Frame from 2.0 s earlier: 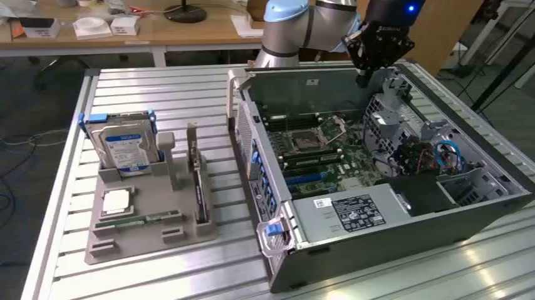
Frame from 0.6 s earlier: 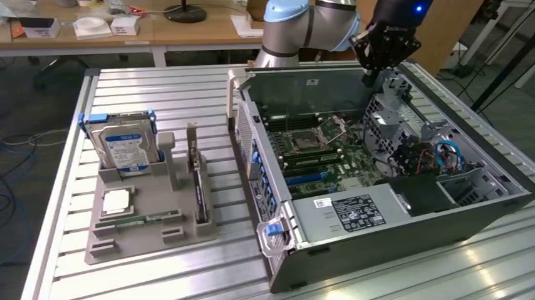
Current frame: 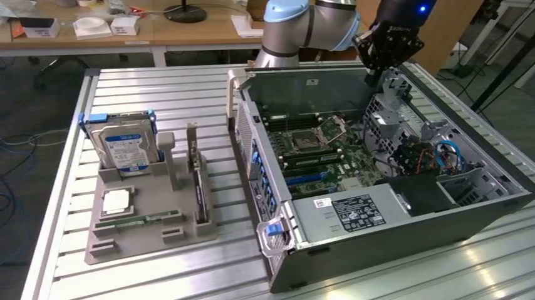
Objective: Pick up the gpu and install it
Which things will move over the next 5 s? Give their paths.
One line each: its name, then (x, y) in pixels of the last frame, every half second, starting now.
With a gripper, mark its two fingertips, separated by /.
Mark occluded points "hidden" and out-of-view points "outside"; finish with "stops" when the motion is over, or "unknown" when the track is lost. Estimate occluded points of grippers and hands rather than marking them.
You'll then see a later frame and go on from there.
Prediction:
gripper: (369, 84)/(369, 84) (371, 80)/(371, 80) (373, 75)/(373, 75) (366, 77)/(366, 77) (347, 82)/(347, 82) (319, 87)/(318, 87) (300, 89)/(300, 89) (295, 89)/(294, 89) (295, 89)/(294, 89) (296, 89)/(296, 89) (299, 89)/(299, 89)

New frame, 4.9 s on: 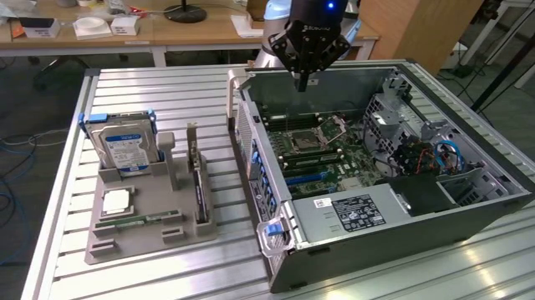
gripper: (298, 89)/(298, 89) (301, 89)/(301, 89) (301, 89)/(301, 89) (298, 89)/(298, 89) (292, 90)/(292, 90) (284, 90)/(284, 90) (275, 91)/(274, 91) (266, 92)/(265, 92) (257, 92)/(257, 92) (248, 93)/(248, 93) (239, 94)/(238, 94)

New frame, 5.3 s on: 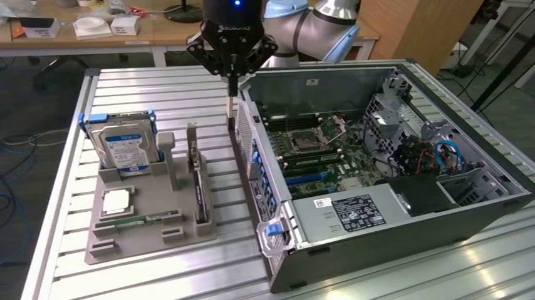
gripper: (232, 94)/(232, 94) (221, 95)/(221, 95) (210, 96)/(210, 96) (200, 97)/(200, 97) (195, 97)/(195, 97) (192, 97)/(191, 97) (191, 97)/(191, 97) (191, 97)/(191, 97) (192, 97)/(191, 97) (198, 97)/(185, 98) (203, 96)/(179, 97)

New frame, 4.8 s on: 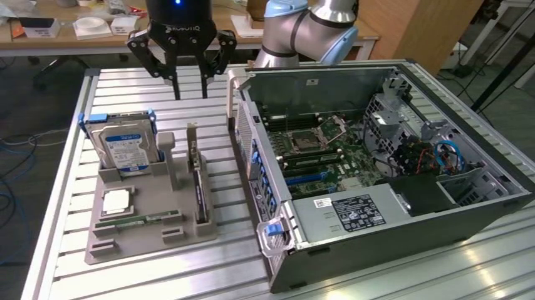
gripper: (201, 97)/(181, 97) (203, 96)/(179, 97) (203, 96)/(179, 98) (204, 98)/(179, 99) (204, 100)/(179, 101) (205, 102)/(179, 103) (205, 104)/(180, 106) (206, 106)/(180, 108) (206, 109)/(180, 110) (206, 111)/(180, 112) (207, 113)/(181, 115)

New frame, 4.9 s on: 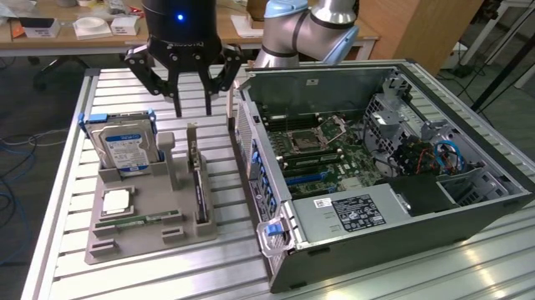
gripper: (207, 113)/(181, 115) (207, 115)/(181, 117) (207, 115)/(181, 117) (207, 116)/(181, 118) (208, 117)/(181, 119) (208, 119)/(181, 121) (208, 120)/(182, 122) stops

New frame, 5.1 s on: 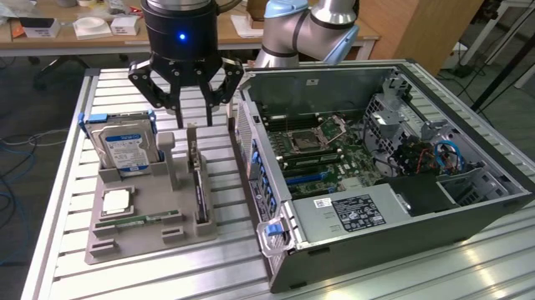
gripper: (208, 124)/(182, 126) (208, 124)/(182, 126) (208, 126)/(183, 128) (209, 129)/(183, 131) (209, 131)/(183, 133) (209, 134)/(184, 135) (209, 136)/(184, 138) (209, 138)/(184, 140) (210, 140)/(185, 142) stops

